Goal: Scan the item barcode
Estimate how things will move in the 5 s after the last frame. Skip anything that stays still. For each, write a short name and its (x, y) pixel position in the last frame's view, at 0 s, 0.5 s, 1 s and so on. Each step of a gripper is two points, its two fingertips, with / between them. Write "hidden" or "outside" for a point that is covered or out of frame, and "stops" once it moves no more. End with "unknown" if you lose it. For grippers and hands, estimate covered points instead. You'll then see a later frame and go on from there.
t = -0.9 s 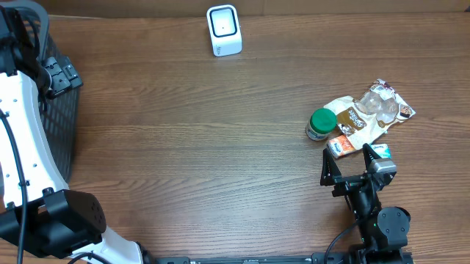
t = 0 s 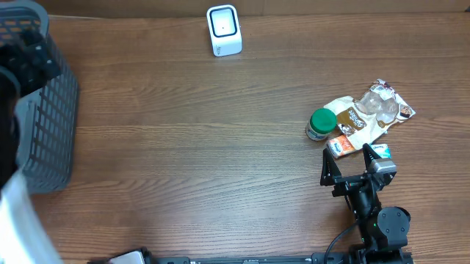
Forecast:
robot's left gripper: outside/(32, 42) outside outside/(11, 144) (18, 95)/(96, 95) (101, 129)/(152, 135) (111, 147)/(156, 149) (120, 154)/(161, 157) stops

